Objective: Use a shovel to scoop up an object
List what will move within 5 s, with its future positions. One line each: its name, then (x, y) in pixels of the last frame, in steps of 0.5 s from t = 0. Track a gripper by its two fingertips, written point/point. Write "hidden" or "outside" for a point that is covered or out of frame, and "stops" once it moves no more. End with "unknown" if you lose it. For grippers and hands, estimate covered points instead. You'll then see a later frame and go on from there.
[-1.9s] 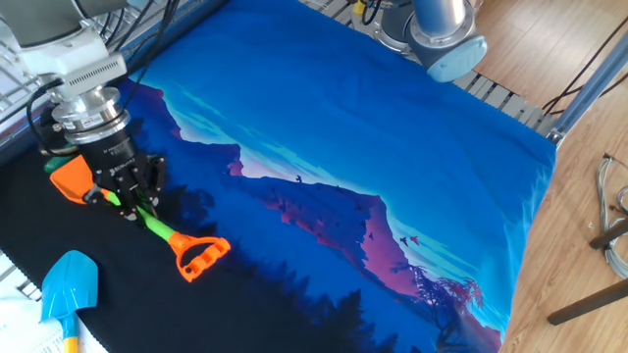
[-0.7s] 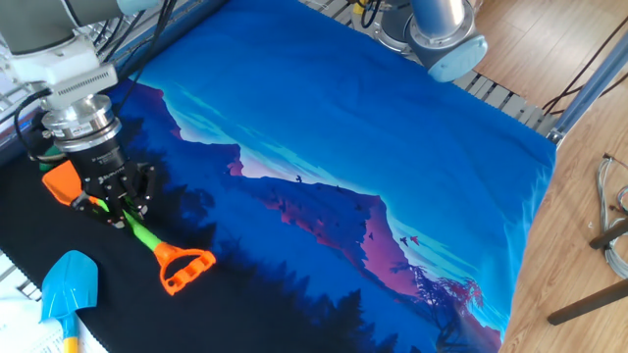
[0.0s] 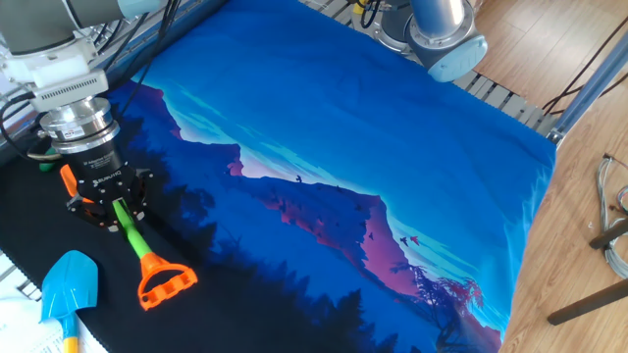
orange shovel with green shaft: (128, 229) (122, 234) (123, 233) (125, 221) (128, 209) (129, 205) (130, 199) (130, 198) (130, 194) (132, 191) (133, 187)
gripper: (136, 235)/(135, 236) (127, 238)/(126, 239) (129, 240)/(128, 241) (134, 234)/(133, 235) (137, 221)/(136, 221) (139, 209)/(138, 210) (142, 204)/(141, 205) (141, 202)/(141, 203) (142, 200)/(141, 201) (143, 196)/(142, 196) (144, 192)/(143, 193)

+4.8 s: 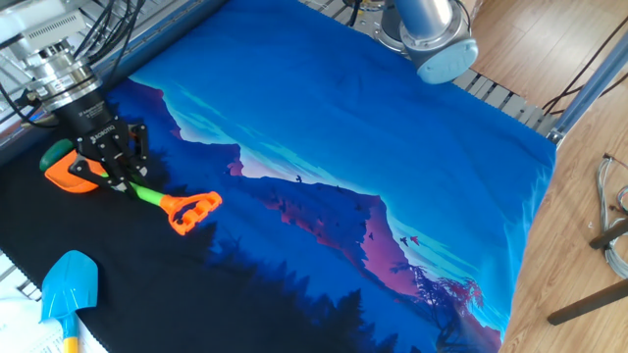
orange shovel with green shaft: (132, 189) (133, 185) (134, 180) (134, 176) (130, 168) (129, 159) (130, 154) (129, 154) (124, 154) (120, 154) (127, 172)
green toy cucumber: (56, 155) (54, 154) (53, 152) (49, 150) (39, 144) (33, 140) (31, 139) (31, 140) stops
gripper: (144, 194)/(143, 195) (144, 191)/(143, 191) (145, 187)/(144, 188) (147, 182)/(146, 183) (144, 175)/(143, 176) (143, 164)/(142, 165) (145, 159)/(144, 160) (144, 158)/(143, 158) (140, 158)/(139, 158) (130, 161)/(129, 162) (141, 143)/(99, 168)

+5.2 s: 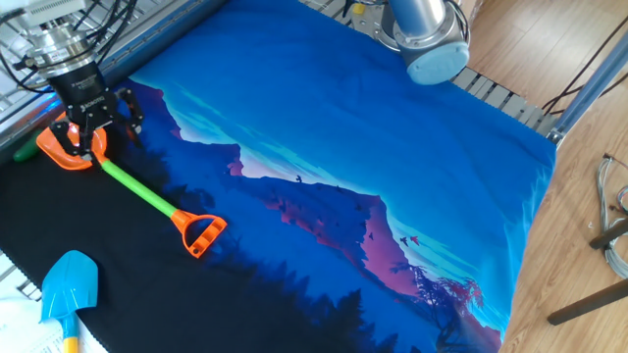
gripper: (142, 145)/(99, 169) (133, 154)/(108, 166) (115, 157)/(114, 158) (114, 158)/(113, 158) (112, 165)/(111, 165) (113, 169)/(112, 169) (121, 165)/(120, 165) (126, 165)/(125, 165) (118, 163)/(117, 163) (109, 166)/(108, 166) (111, 163)/(110, 163)

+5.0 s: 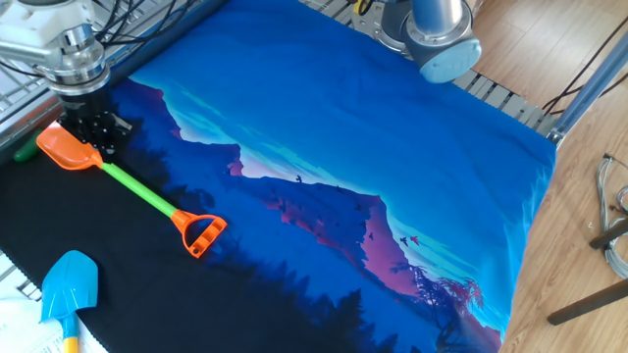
gripper: (111, 163)/(110, 162) (112, 161)/(111, 161) (115, 164)/(108, 162) (122, 172)/(94, 170) (140, 172)/(88, 180) (142, 166)/(92, 184) (142, 169)/(100, 193) (151, 177)/(115, 203) (159, 184)/(129, 209) (163, 195)/(145, 211) (161, 201)/(152, 208)

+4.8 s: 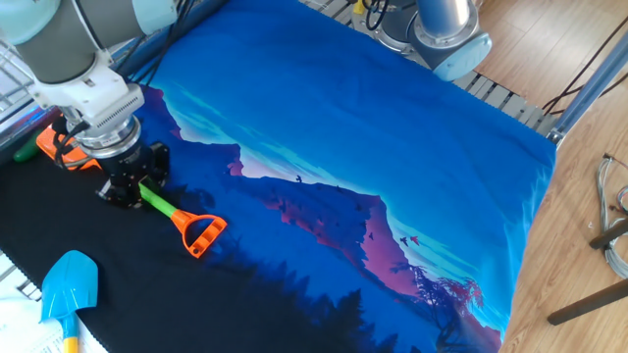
orange shovel with green shaft: (132, 183) (129, 183) (125, 182) (124, 186) (118, 195) (109, 201) (112, 206) (117, 207) (119, 205) (119, 201) (119, 197)
gripper: (163, 198)/(149, 210) (160, 202)/(152, 208) (154, 199)/(148, 205) (152, 200)/(145, 206) (149, 208)/(142, 214) (137, 211)/(130, 217) (139, 216)/(132, 222) (141, 217)/(135, 222) (142, 213)/(135, 218) (140, 209)/(133, 214) (140, 204)/(133, 209)

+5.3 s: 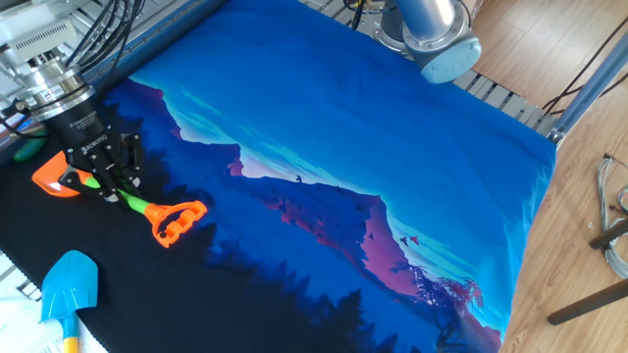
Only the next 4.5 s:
orange shovel with green shaft: (119, 195) (121, 191) (120, 192) (116, 194) (113, 190) (108, 181) (106, 176) (104, 175) stops
gripper: (139, 202)/(133, 207) (140, 198)/(134, 202) (138, 200)/(132, 204) (134, 202)/(127, 206) (130, 197)/(123, 202) (126, 188)/(120, 193) (125, 183)/(119, 187) (124, 181)/(117, 186) (121, 180)/(115, 184) (119, 178)/(112, 183)

